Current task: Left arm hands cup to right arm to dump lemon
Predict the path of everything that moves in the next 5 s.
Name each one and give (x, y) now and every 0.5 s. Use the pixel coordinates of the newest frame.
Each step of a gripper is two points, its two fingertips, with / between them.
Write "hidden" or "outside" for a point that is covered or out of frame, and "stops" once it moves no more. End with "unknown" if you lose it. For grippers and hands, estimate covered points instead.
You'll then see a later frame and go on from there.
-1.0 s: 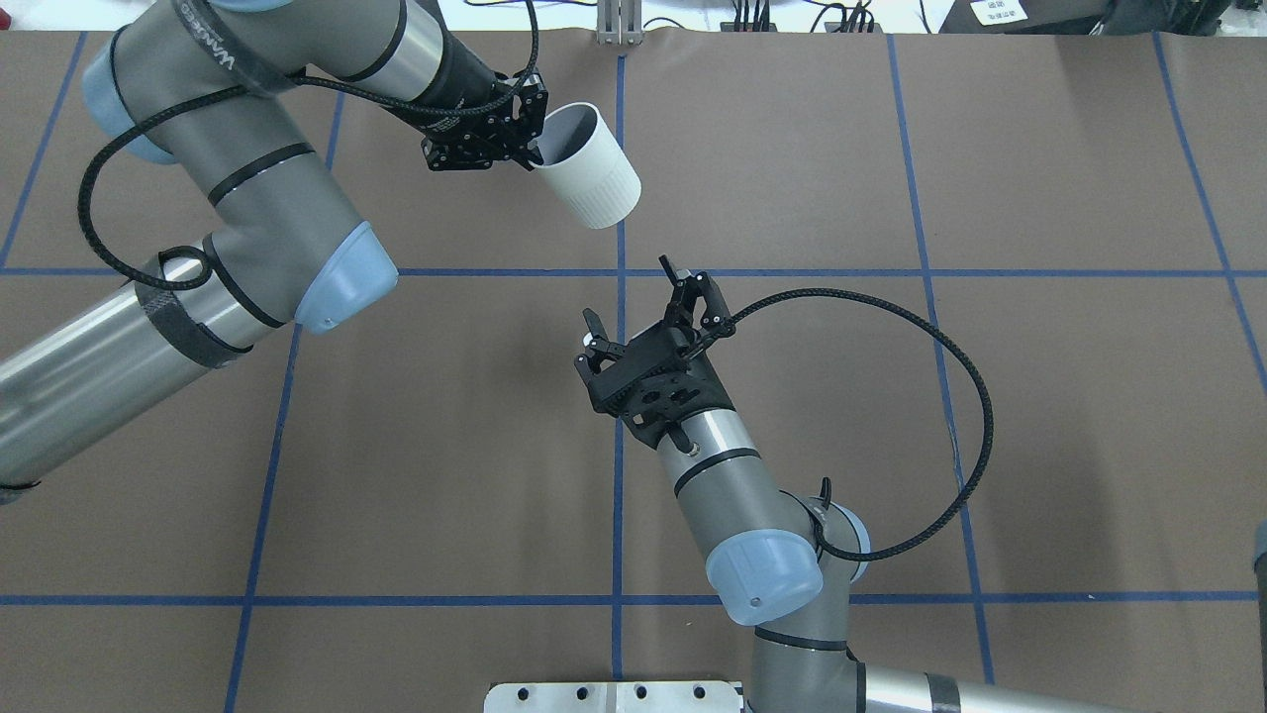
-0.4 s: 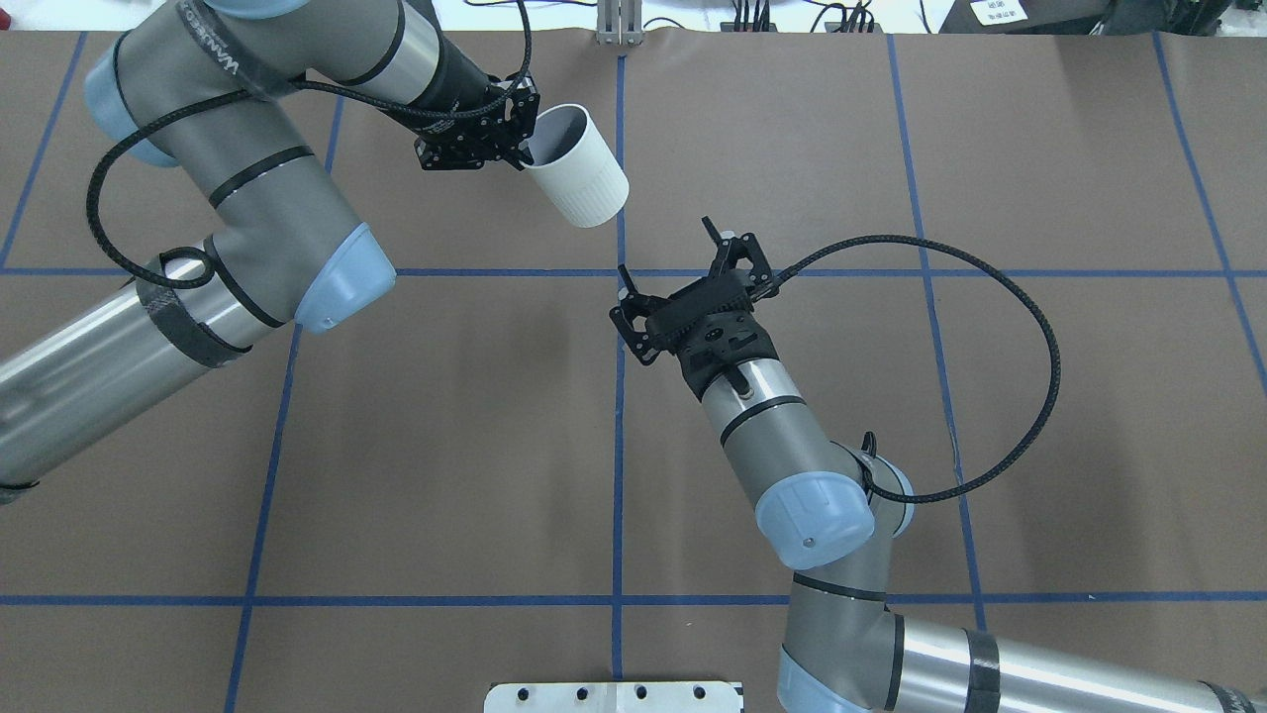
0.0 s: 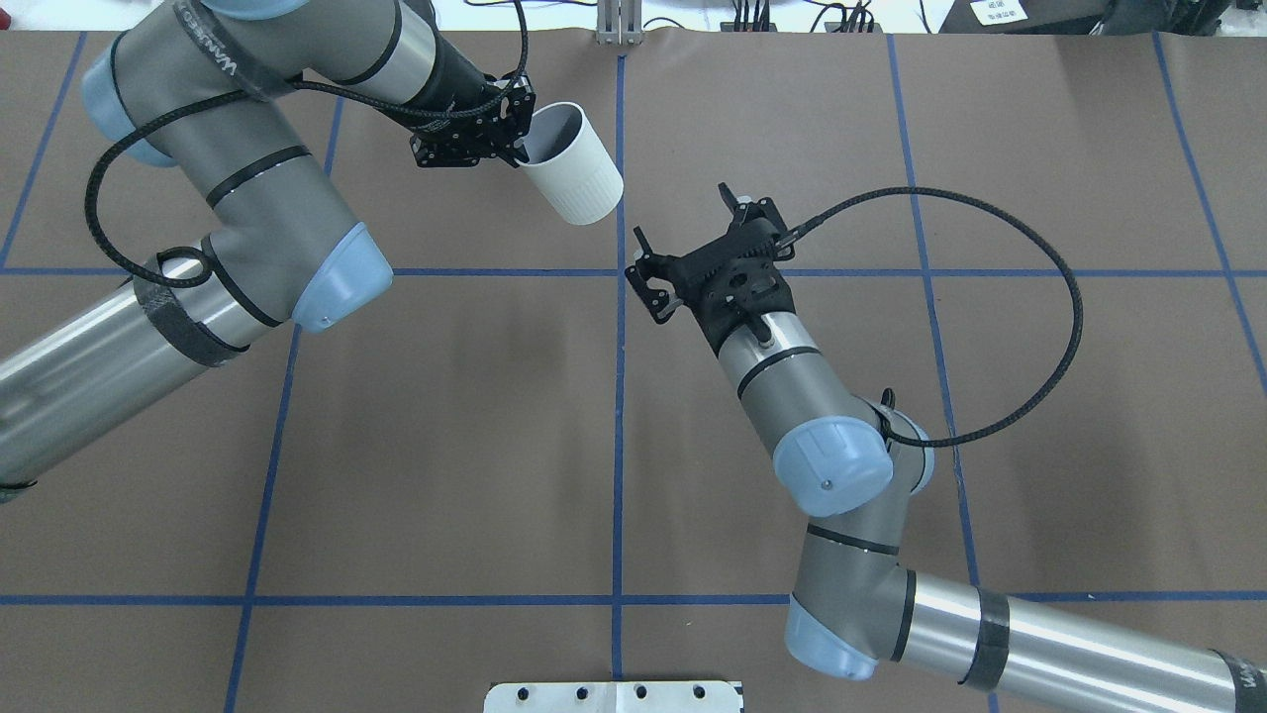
white mug: (570, 164) (513, 165) (442, 169) (331, 200) (236, 232) (162, 283) (147, 294) stops
robot's left gripper: (508, 159)/(512, 157) (463, 156)/(466, 154) (375, 158)/(378, 157) (256, 188)/(260, 188) (150, 235)/(154, 235) (109, 266)/(114, 267) (50, 250)/(118, 261) outside outside outside outside
robot's right gripper: (669, 190)/(745, 153) (739, 133)/(812, 105) (830, 128)/(901, 108) (947, 112)/(1023, 104) (1087, 118)/(1163, 105) (1212, 140)/outside (1257, 191)/outside outside outside outside outside

